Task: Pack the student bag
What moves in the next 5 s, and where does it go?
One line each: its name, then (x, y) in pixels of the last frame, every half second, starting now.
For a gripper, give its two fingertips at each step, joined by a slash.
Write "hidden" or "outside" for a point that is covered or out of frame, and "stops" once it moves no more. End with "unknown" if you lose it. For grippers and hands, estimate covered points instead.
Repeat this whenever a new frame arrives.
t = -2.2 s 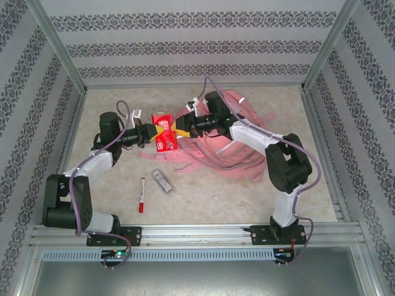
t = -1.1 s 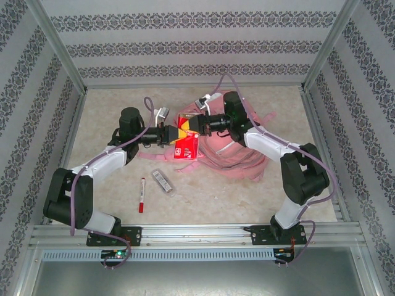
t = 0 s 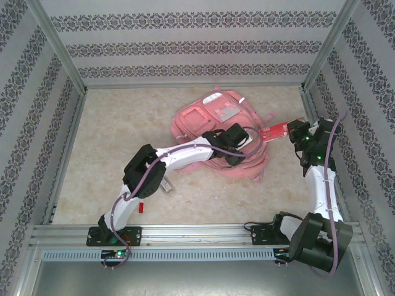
red flat packet: (283, 129) (268, 143) (243, 140) (226, 138) (226, 141) (225, 142) hidden hidden hidden hidden hidden
robot's left gripper: (230, 146)/(238, 157) (227, 139)/(227, 139) (221, 120)/(221, 120) (222, 121)/(222, 121) (222, 120)/(222, 120) (221, 122)/(221, 122) (221, 123)/(221, 123) (221, 123)/(221, 123) (214, 123)/(214, 123) (209, 132)/(214, 135) (163, 134)/(173, 135)
robot's right gripper: (289, 123)/(289, 124) (272, 137)/(273, 137) (243, 141)/(243, 141) (227, 125)/(228, 131) (230, 132)/(234, 140) (236, 145)/(236, 145) (231, 139)/(231, 139) (228, 135)/(228, 135) (231, 133)/(232, 139) (258, 135)/(261, 139) (217, 126)/(228, 123)

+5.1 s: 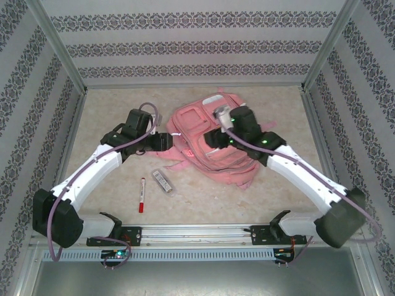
pink backpack: (217, 138) (217, 138) (219, 137) (219, 133) (216, 127) (214, 120) (214, 119) (215, 122) (216, 129) stops
robot's left gripper: (160, 141)/(171, 141) (172, 150)/(184, 146) (175, 118)/(188, 118) (186, 131)/(195, 133) (185, 142)/(193, 145) (189, 129)/(195, 140) (191, 125)/(194, 138) (194, 135)/(194, 135) (197, 139)/(197, 139) stops
robot's right gripper: (207, 134)/(218, 129) (201, 145)/(213, 142) (206, 158)/(218, 155) (233, 147)/(246, 148) (229, 133)/(241, 136) (233, 141)/(245, 145) (234, 144)/(246, 148) (221, 148)/(232, 150) (211, 150)/(218, 150) (208, 147)/(217, 148) (211, 142)/(220, 144)

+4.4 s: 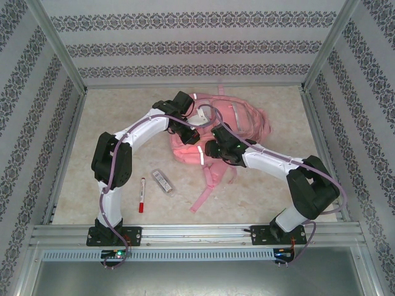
pink backpack: (217, 130) (217, 131) (217, 131) (215, 130) (210, 129) (206, 121) stops
robot's left gripper: (197, 141)/(197, 141) (198, 142)/(198, 142) (198, 142)/(198, 142) (197, 142)/(197, 142) (190, 141)/(190, 142) (177, 127)/(182, 132) (184, 128)/(193, 127) (190, 140)/(199, 136) (193, 139)/(202, 134) stops
robot's right gripper: (208, 149)/(216, 149) (211, 142)/(221, 144) (214, 143)/(217, 144) (222, 144)/(223, 145) (233, 148)/(233, 148) (227, 149)/(227, 149) (224, 150)/(226, 150) (226, 146)/(234, 147) (225, 154)/(232, 154) (226, 149)/(233, 149) (226, 151)/(234, 150)

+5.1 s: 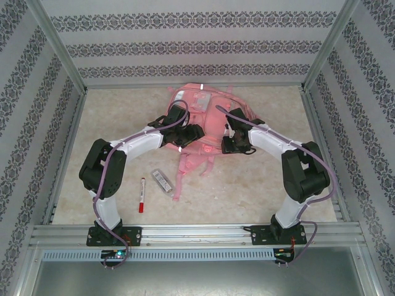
robot's left gripper: (193, 141)/(202, 136) (193, 144)/(202, 139) (193, 146)/(201, 140) (189, 142)/(199, 136) (189, 134)/(190, 134) (183, 126)/(186, 125) (182, 117)/(190, 112) (176, 139)/(185, 134) (189, 140)/(191, 138) (183, 133)/(183, 133) (177, 125)/(178, 124)
robot's right gripper: (226, 151)/(234, 150) (227, 148)/(234, 147) (226, 152)/(228, 152) (223, 148)/(223, 148) (226, 152)/(226, 152) (230, 144)/(230, 144) (219, 146)/(219, 146) (211, 151)/(211, 151) (205, 151)/(205, 151) (215, 151)/(215, 151) (219, 149)/(219, 149)

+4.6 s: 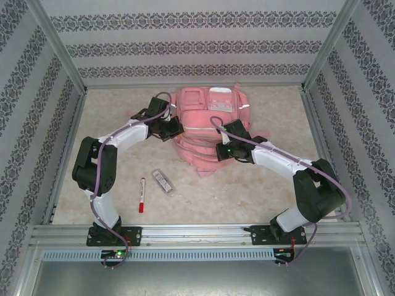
robot's left gripper: (182, 131)/(182, 131) (174, 124)/(180, 122) (159, 138)/(169, 132) (176, 145)/(184, 138) (180, 142)/(180, 142) (177, 135)/(177, 135) (166, 120)/(174, 117) (171, 148)/(180, 143) (179, 146)/(186, 140) (177, 143)/(185, 137) (182, 144)/(190, 137)
robot's right gripper: (219, 151)/(219, 151) (217, 150)/(217, 150) (202, 151)/(202, 151) (196, 154)/(196, 154) (203, 156)/(203, 156) (221, 149)/(221, 149) (201, 152)/(201, 152) (197, 153)/(197, 153) stops

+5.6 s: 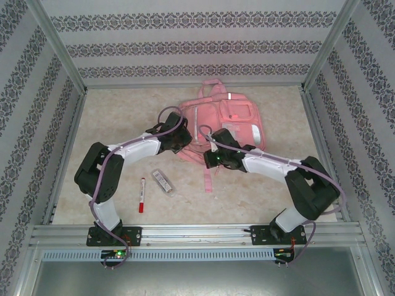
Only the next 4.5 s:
pink backpack: (219, 129) (223, 127) (226, 125) (224, 125) (223, 125) (224, 125) (224, 126) (222, 129) (220, 131) (218, 132)
robot's left gripper: (187, 140)/(187, 140) (190, 139)/(190, 139) (214, 147)/(222, 147) (197, 117)/(210, 120) (194, 125)/(205, 123) (196, 129)/(205, 125) (199, 125)/(199, 125) (198, 128)/(199, 128) (195, 131)/(195, 131) (194, 131)/(194, 130)
robot's right gripper: (206, 158)/(206, 158) (230, 155)/(230, 155) (253, 140)/(261, 142) (249, 137)/(266, 142) (263, 137)/(282, 144) (237, 143)/(255, 143) (227, 156)/(240, 146) (226, 157)/(235, 147) (225, 158)/(229, 152) (223, 161)/(226, 154)

